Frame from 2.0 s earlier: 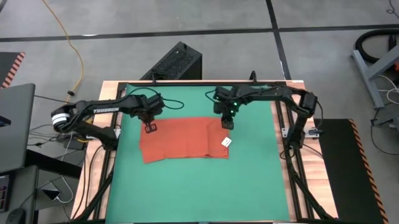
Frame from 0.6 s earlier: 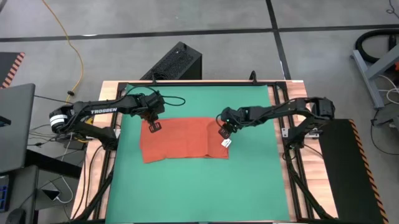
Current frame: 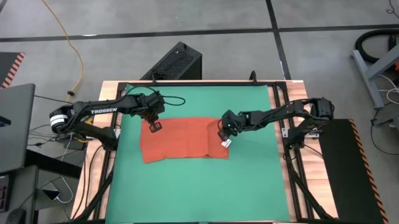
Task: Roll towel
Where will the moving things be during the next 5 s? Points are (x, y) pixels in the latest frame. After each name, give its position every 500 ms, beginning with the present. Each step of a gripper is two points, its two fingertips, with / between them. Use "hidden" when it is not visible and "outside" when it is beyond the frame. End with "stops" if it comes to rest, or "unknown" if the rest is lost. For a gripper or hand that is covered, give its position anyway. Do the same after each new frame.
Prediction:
robot's left gripper: (157, 117)/(157, 117) (158, 119)/(158, 119) (158, 132)/(158, 132) (158, 136)/(158, 136) (158, 135)/(158, 135) (156, 137)/(156, 137) (155, 129)/(155, 129) (155, 116)/(155, 117) (151, 119)/(153, 121) (152, 125)/(155, 127) (154, 125)/(154, 125)
robot's right gripper: (221, 129)/(226, 124) (223, 130)/(226, 127) (225, 133)/(226, 132) (219, 143)/(219, 143) (221, 148)/(221, 147) (230, 150)/(231, 150) (237, 149)/(237, 149) (234, 151)/(236, 148) stops

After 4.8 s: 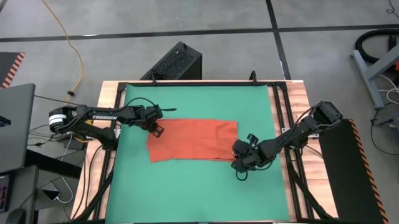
robot's left gripper: (153, 124)/(155, 126) (154, 126)/(154, 126) (152, 122)/(152, 122) (152, 125)/(154, 126) (151, 125)/(156, 127) (153, 125)/(157, 128) (156, 127)/(156, 127) (154, 122)/(154, 122) (147, 115)/(147, 115) stops
robot's right gripper: (234, 152)/(236, 148) (234, 152)/(236, 148) (232, 152)/(235, 148) (232, 153)/(234, 148) (231, 153)/(234, 149) (231, 154)/(234, 150) (231, 154)/(234, 150) (231, 155)/(234, 150) (231, 155)/(234, 151) (228, 137)/(231, 133) (223, 156)/(223, 151)

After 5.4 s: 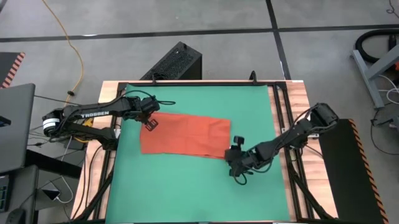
robot's right gripper: (224, 158)/(225, 151) (222, 160)/(222, 152) (221, 156)/(222, 151) (218, 155)/(219, 155) (216, 161)/(216, 159) (213, 164)/(213, 157) (218, 160)/(218, 159) stops

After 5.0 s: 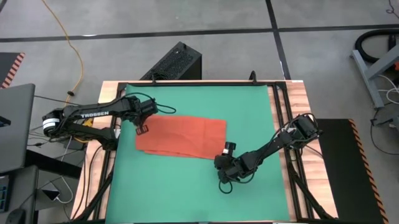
orange towel: (181, 137) (181, 137) (181, 137) (181, 137) (183, 137) (189, 138) (195, 139) (198, 140) (198, 141) stops
robot's left gripper: (140, 115)/(141, 117) (136, 116)/(139, 121) (150, 143)/(150, 143) (149, 152)/(149, 152) (150, 155)/(150, 155) (164, 160)/(164, 160) (160, 162)/(160, 162) (151, 150)/(151, 150) (155, 152)/(155, 152) (164, 160)/(164, 160) (162, 166)/(162, 166)
robot's right gripper: (219, 159)/(219, 158) (219, 159)/(219, 158) (219, 159)/(219, 158) (219, 159)/(219, 158) (220, 158)/(220, 158) (231, 157)/(231, 157) (238, 156)/(238, 155) stops

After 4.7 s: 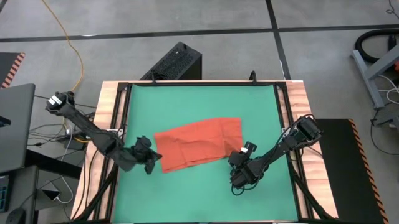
robot's left gripper: (163, 157)/(163, 157) (166, 173)/(166, 173) (168, 169)/(169, 174) (167, 168)/(168, 173) (167, 166)/(168, 170) (166, 164)/(167, 169) (166, 166)/(166, 167) (166, 168)/(166, 168) (163, 174)/(163, 174) (163, 179)/(163, 179) (163, 187)/(162, 190)

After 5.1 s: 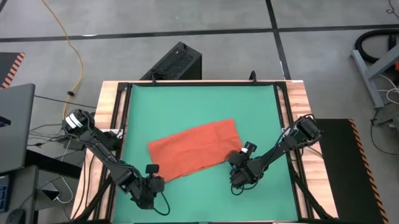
orange towel: (195, 150) (195, 150) (195, 150) (196, 154) (197, 158) (197, 159) (197, 159) (196, 162) (199, 165) (198, 167) (197, 170)
robot's left gripper: (163, 187)/(162, 191) (155, 150)/(156, 153) (153, 149)/(153, 150) (148, 149)/(149, 149) (153, 154)/(153, 154) (174, 155)/(174, 155) (176, 170)/(176, 170) (174, 173)/(174, 173) (188, 154)/(188, 154) (193, 145)/(193, 145) (186, 153)/(186, 153)
robot's right gripper: (236, 156)/(237, 155) (236, 156)/(237, 155) (236, 156)/(237, 155) (239, 162)/(239, 161) (242, 171)/(242, 170) (231, 158)/(232, 157) (221, 160)/(221, 159) (229, 171)/(230, 171) (229, 177)/(229, 176) (228, 180)/(228, 179) (225, 161)/(226, 160)

